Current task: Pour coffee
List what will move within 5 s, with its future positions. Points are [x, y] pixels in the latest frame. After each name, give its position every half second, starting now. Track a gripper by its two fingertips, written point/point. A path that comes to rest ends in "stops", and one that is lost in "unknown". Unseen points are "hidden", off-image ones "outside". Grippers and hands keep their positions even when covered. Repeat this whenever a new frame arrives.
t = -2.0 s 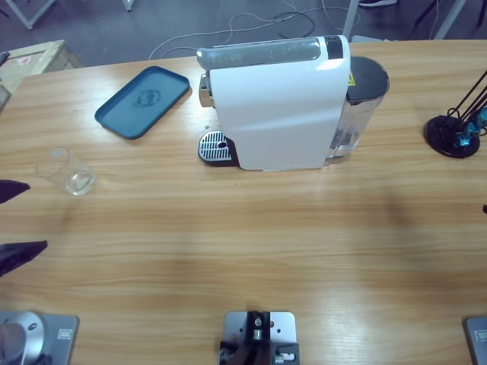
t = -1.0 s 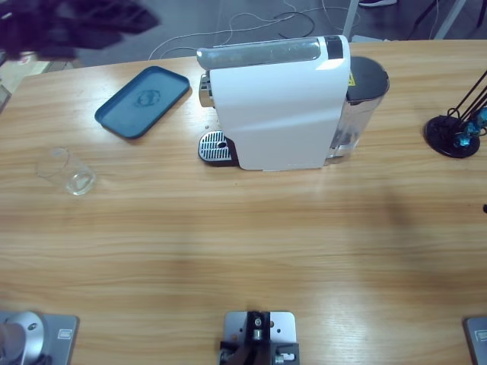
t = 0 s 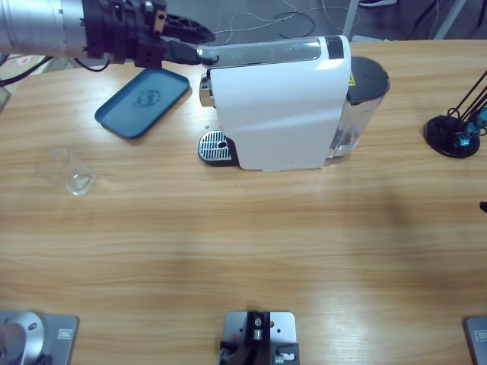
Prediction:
silver coffee machine lever: [259, 52] [272, 30] [316, 9] stops
blue coffee capsule: [483, 116] [483, 116] [483, 116] [483, 116] hidden hidden hidden hidden hidden [270, 16] [218, 16]
left gripper: [215, 37]/[212, 60] [208, 6]/[212, 18] outside [81, 119]/[118, 151] [86, 121]/[125, 155] [89, 123]/[128, 156] [91, 125]/[129, 157] [92, 138]/[128, 177] [93, 152]/[127, 197] [90, 161]/[122, 212] [88, 162]/[121, 213]
right gripper: [480, 205]/[485, 201] [480, 205]/[485, 201] outside [477, 123]/[485, 111] [472, 121]/[482, 110] [470, 120]/[480, 109] [470, 119]/[479, 108] [420, 94]/[431, 73] [369, 68]/[383, 38] [268, 34]/[275, 7] [224, 38]/[225, 8]

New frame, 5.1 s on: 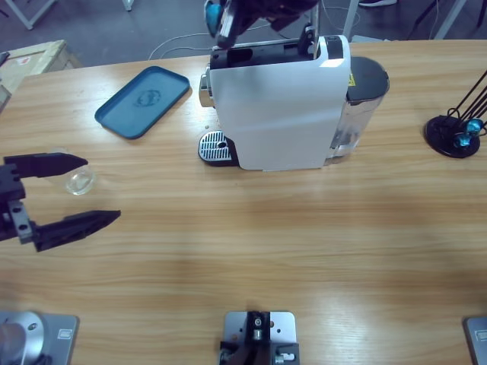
silver coffee machine lever: [316, 9] [316, 9] [316, 9] hidden [316, 9] [309, 10] [290, 14] [266, 29] [257, 47] [258, 49] [258, 51]
blue coffee capsule: [215, 17] [231, 45] [231, 48] hidden hidden hidden hidden hidden hidden hidden hidden
left gripper: [88, 162]/[121, 213] [88, 156]/[121, 206] [88, 156]/[122, 205] [90, 154]/[124, 203] [91, 151]/[125, 200] [91, 151]/[126, 199] [92, 151]/[126, 199] [91, 151]/[126, 199] [80, 151]/[116, 193] [51, 150]/[91, 177] [22, 149]/[67, 161]
right gripper: [222, 42]/[222, 9] [237, 71]/[235, 41] [236, 73]/[235, 44] [245, 75]/[248, 50] outside outside outside outside [212, 24]/[189, 1] outside outside

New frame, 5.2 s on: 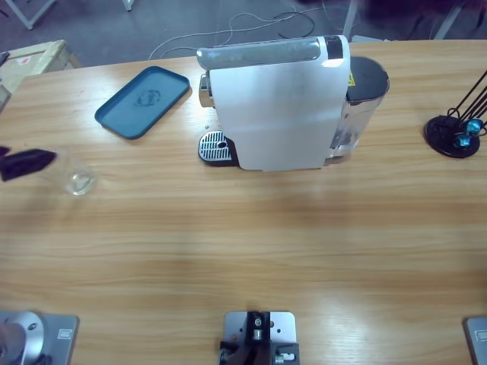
clear glass cup: [66, 171] [66, 171] [65, 170] [65, 170] [97, 150] [137, 134] [197, 133] [204, 130] stops
left gripper: [11, 149]/[57, 155] [30, 152]/[67, 158] [49, 156]/[77, 162] [68, 159]/[87, 165] [98, 134]/[119, 156] [137, 113]/[159, 148] [200, 113]/[213, 147] [208, 111]/[222, 143] [200, 107]/[218, 141] [173, 107]/[197, 144] [141, 125]/[169, 160]
right gripper: outside outside outside [399, 184]/[452, 151] [417, 185]/[468, 151] [433, 187]/[482, 152] [441, 190]/[485, 155] [442, 187]/[485, 153] [445, 182]/[485, 149] [430, 147]/[461, 120] [384, 74]/[400, 59]

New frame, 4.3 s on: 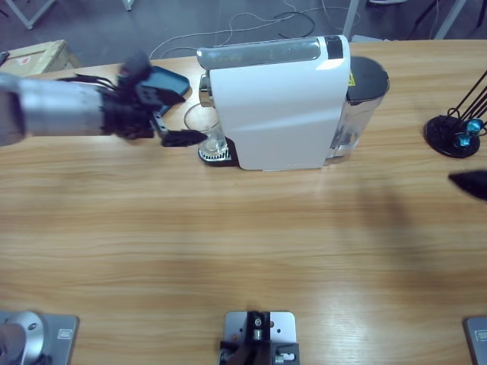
left gripper: [186, 100]/[208, 137] [154, 118]/[180, 153] [122, 136]/[152, 170] [116, 140]/[146, 174] [116, 143]/[146, 176] [118, 145]/[148, 178] stops
right gripper: [448, 176]/[485, 144] [403, 103]/[424, 84] [357, 31]/[362, 23] [334, 26]/[336, 20] [330, 33]/[333, 26] [329, 35]/[332, 29] [326, 38]/[329, 32] outside [335, 21]/[338, 15] [336, 27]/[343, 19] [354, 70]/[381, 53]

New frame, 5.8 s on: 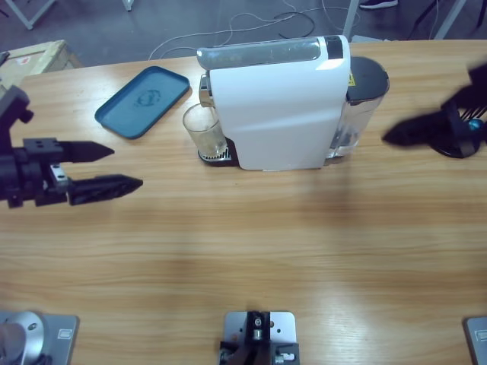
clear glass cup: [205, 131] [205, 131] [205, 131] [205, 131] [205, 131] [205, 131] [205, 131] [205, 131] [198, 128] [165, 111] [132, 95]
left gripper: [115, 151]/[143, 182] [115, 156]/[142, 187] [115, 161]/[142, 191] [115, 163]/[141, 194] [115, 163]/[141, 195] [115, 163]/[141, 197] [123, 104]/[153, 146] [174, 99]/[197, 137] [186, 101]/[207, 134] [152, 88]/[175, 112] [118, 75]/[144, 90]
right gripper: [383, 138]/[441, 107] [405, 169]/[457, 129] [427, 199]/[472, 151] [435, 214]/[477, 161] [434, 217]/[475, 163] [433, 221]/[473, 165] [421, 229]/[458, 173] [404, 228]/[441, 174] stops

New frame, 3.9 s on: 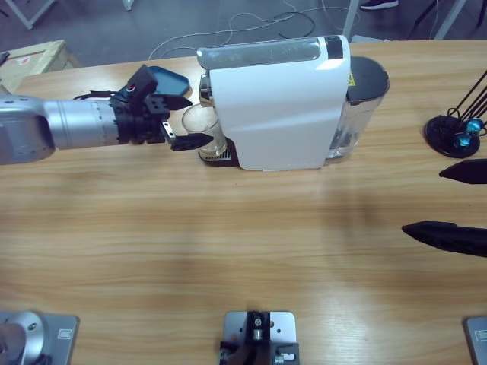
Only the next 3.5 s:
clear glass cup: [205, 131] [172, 114] [139, 98] [114, 84] [123, 81] [129, 89] stops
left gripper: [193, 103]/[213, 138] [159, 91]/[182, 116] [125, 78]/[150, 94] [100, 67]/[126, 75] [109, 64]/[135, 71] [116, 71]/[142, 79] [123, 77]/[147, 84] [50, 40]/[83, 47]

